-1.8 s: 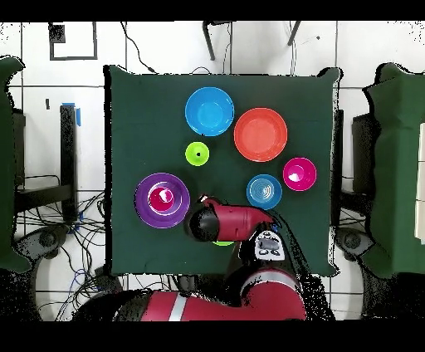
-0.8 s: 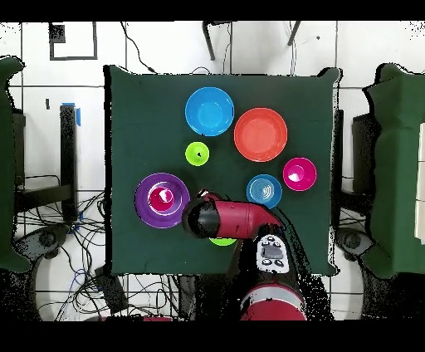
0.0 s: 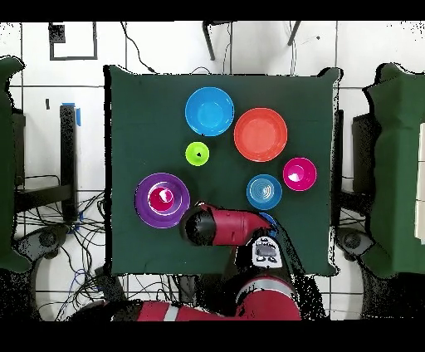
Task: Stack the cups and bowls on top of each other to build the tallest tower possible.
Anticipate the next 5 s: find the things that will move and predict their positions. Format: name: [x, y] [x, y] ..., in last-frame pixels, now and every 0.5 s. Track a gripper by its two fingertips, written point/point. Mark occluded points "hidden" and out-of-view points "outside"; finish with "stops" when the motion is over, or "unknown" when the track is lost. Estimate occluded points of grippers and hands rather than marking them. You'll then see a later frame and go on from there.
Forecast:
lime green bowl: hidden hidden [224, 230] [227, 231] [229, 230] [229, 231] hidden hidden [198, 204] [189, 197] hidden
gripper: [210, 207]/[220, 214] [208, 213]/[218, 219] [207, 216]/[217, 222] [212, 220]/[214, 221] [216, 219]/[216, 219] [215, 221]/[215, 221] [215, 219]/[215, 219] [206, 211]/[206, 211] [198, 201]/[198, 201] [186, 188]/[186, 188] [173, 184]/[173, 184]

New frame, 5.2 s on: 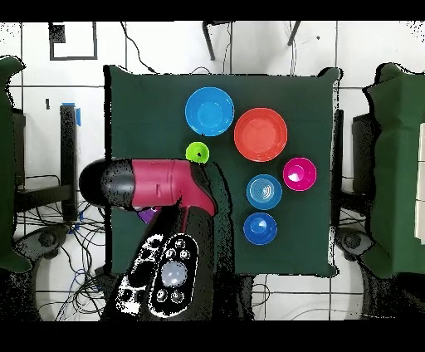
lime green bowl: hidden hidden [165, 190] [166, 193] [157, 195] [152, 200] [159, 204] [166, 201] [167, 201] [164, 201] [161, 201]
gripper: [167, 182]/[167, 182] [157, 175]/[157, 175] [154, 175]/[154, 175] [156, 184]/[156, 184] [146, 186]/[146, 186] [138, 189]/[138, 189] [146, 193]/[146, 193] [155, 190]/[155, 190] [156, 190]/[156, 190] [151, 191]/[151, 191] [148, 191]/[148, 191]

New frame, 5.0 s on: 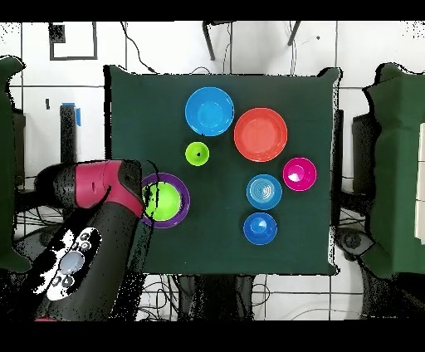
gripper: [148, 191]/[148, 191] [151, 191]/[151, 191] [155, 192]/[155, 192] [155, 192]/[155, 192] [150, 192]/[150, 192] [150, 192]/[150, 192] [152, 194]/[152, 194] [151, 193]/[151, 193] [150, 193]/[150, 193] [142, 189]/[152, 196] [141, 186]/[150, 194]

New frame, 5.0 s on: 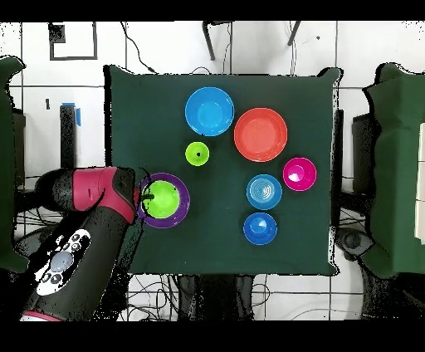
gripper: [141, 186]/[150, 194] [140, 186]/[150, 193] [137, 178]/[147, 186] [144, 158]/[155, 167] [154, 126]/[165, 136] [159, 105]/[171, 116] [168, 91]/[180, 101] [183, 95]/[194, 104] [189, 100]/[200, 109] [185, 96]/[195, 105] [186, 106]/[196, 114]

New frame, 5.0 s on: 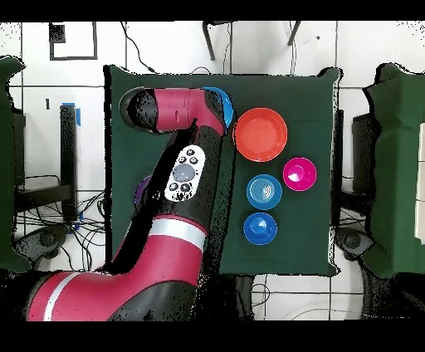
gripper: [185, 104]/[196, 113] [189, 115]/[199, 124] [191, 118]/[202, 126] [191, 119]/[202, 127] [190, 121]/[201, 128] [191, 130]/[202, 137] [190, 141]/[200, 148] [187, 142]/[198, 149] [187, 146]/[198, 152] [186, 151]/[195, 158] [192, 154]/[192, 154]

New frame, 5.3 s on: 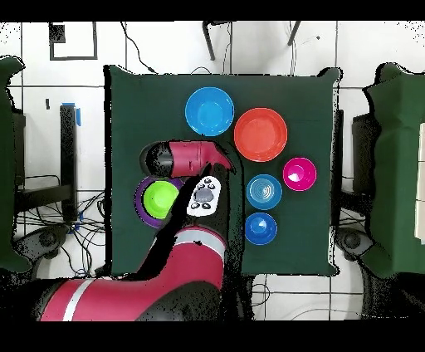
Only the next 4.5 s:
small lime green cup: hidden hidden [182, 170] [170, 174] [161, 183] [157, 188] hidden hidden hidden hidden
gripper: [193, 152]/[193, 152] [184, 161]/[184, 161] [171, 170]/[171, 170] [155, 169]/[155, 169] [144, 178]/[144, 178] [148, 179]/[148, 179] [151, 184]/[151, 184] [149, 192]/[149, 192] [150, 197]/[150, 197] [152, 196]/[152, 196]

